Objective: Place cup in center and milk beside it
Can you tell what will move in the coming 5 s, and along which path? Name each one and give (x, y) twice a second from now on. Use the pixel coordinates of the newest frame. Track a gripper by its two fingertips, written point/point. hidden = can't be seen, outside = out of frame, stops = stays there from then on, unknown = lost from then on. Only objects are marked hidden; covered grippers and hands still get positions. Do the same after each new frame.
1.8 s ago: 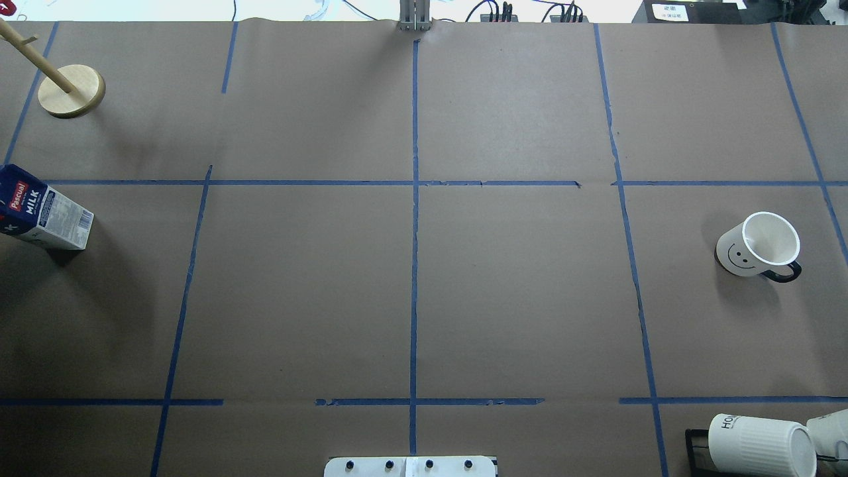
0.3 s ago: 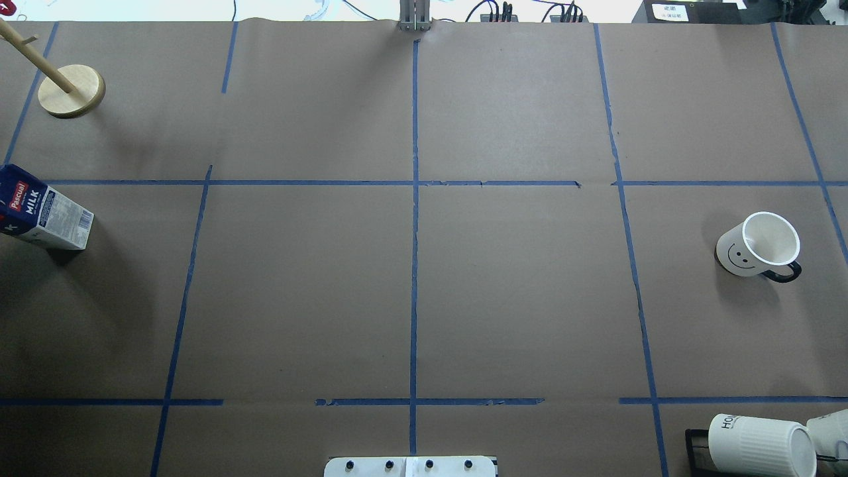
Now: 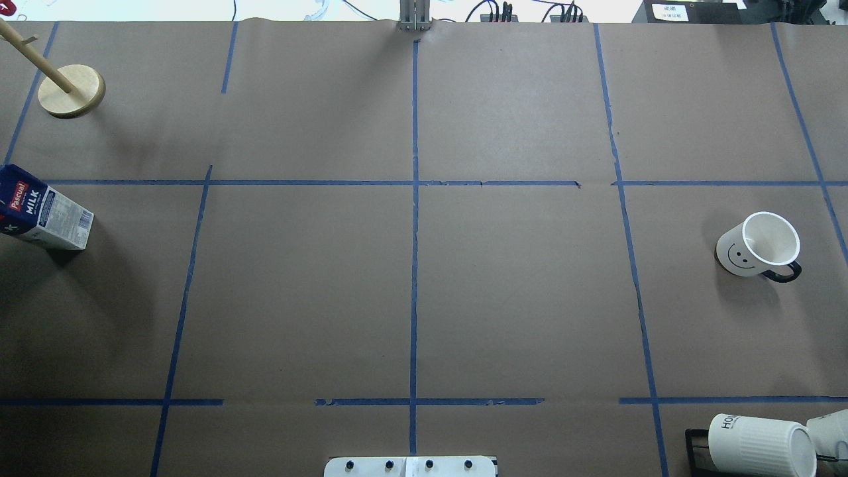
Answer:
white smiley mug with black handle: (758, 245) (758, 245) (758, 245) (758, 245) (758, 245) (755, 244) (751, 243) (747, 227) (685, 172) (572, 177) (484, 194)
robot's right gripper: outside outside outside (804, 198)/outside (778, 221)/(825, 226) (764, 236)/(810, 240) (771, 239)/(785, 240) (772, 223)/(775, 223) (726, 169)/(729, 169) (585, 180)/(589, 181) (507, 200)/(510, 202)

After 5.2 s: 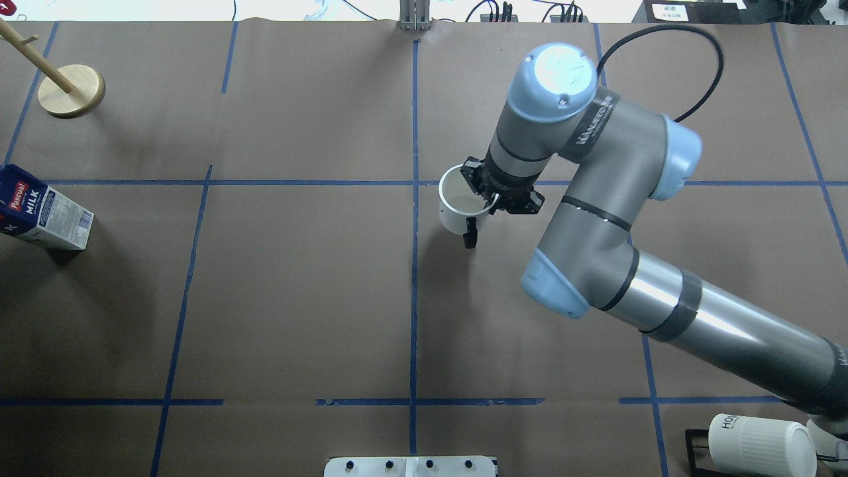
white smiley mug with black handle: (464, 201) (435, 210) (431, 217) (438, 219) stops
blue and white milk carton: (41, 209) (41, 209) (41, 209) (41, 209) (41, 209) (41, 209) (41, 209) (41, 209) (41, 209) (41, 209) (66, 201)
robot's left gripper: outside outside outside outside outside outside outside outside/(6, 176) outside/(19, 177) outside/(34, 188) outside/(22, 191)
robot's right gripper: (489, 207)/(493, 209) (459, 215)/(462, 217) (455, 222)/(458, 224) (448, 217)/(476, 231) (454, 191)/(501, 213) (510, 154)/(564, 172) (597, 115)/(656, 126) (656, 104)/(715, 111) (697, 100)/(756, 106) (720, 99)/(779, 105) (721, 97)/(780, 103)

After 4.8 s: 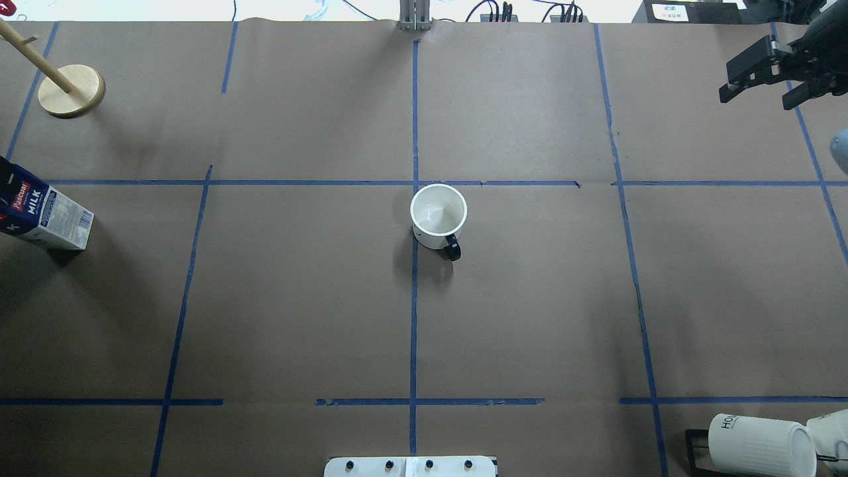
blue and white milk carton: (41, 209) (94, 192) (146, 175) (210, 163) (317, 170) (375, 186) (381, 200) (384, 205) stops
robot's left gripper: outside/(31, 191) outside/(18, 186) (26, 134)/(53, 133) (192, 143)/(219, 138) (333, 150)/(358, 144) (358, 167)/(383, 162) (367, 184)/(392, 180) (358, 188)/(401, 180) (350, 186)/(408, 175) (267, 170)/(331, 163) (65, 137)/(128, 142)
robot's right gripper: (722, 98)/(781, 104) (720, 95)/(779, 101) (734, 104)/(793, 110) (789, 120)/(846, 122) outside outside outside outside outside outside outside

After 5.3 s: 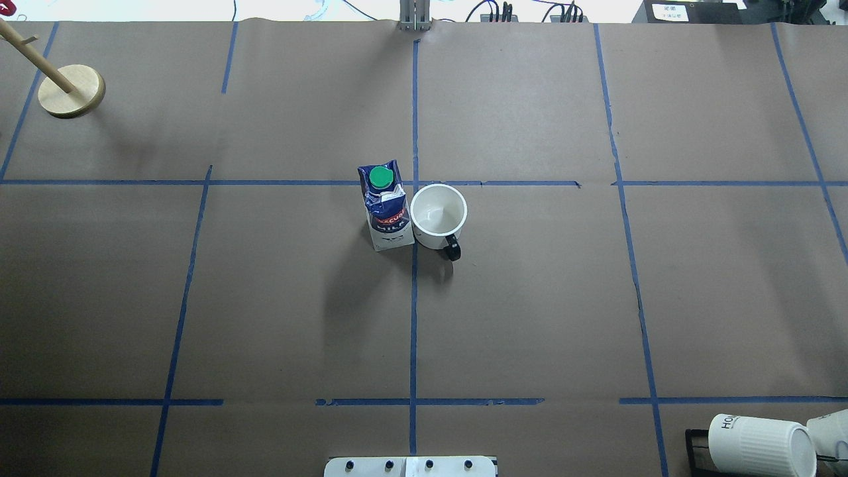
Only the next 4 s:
robot's left gripper: outside/(6, 144) outside outside outside outside stops

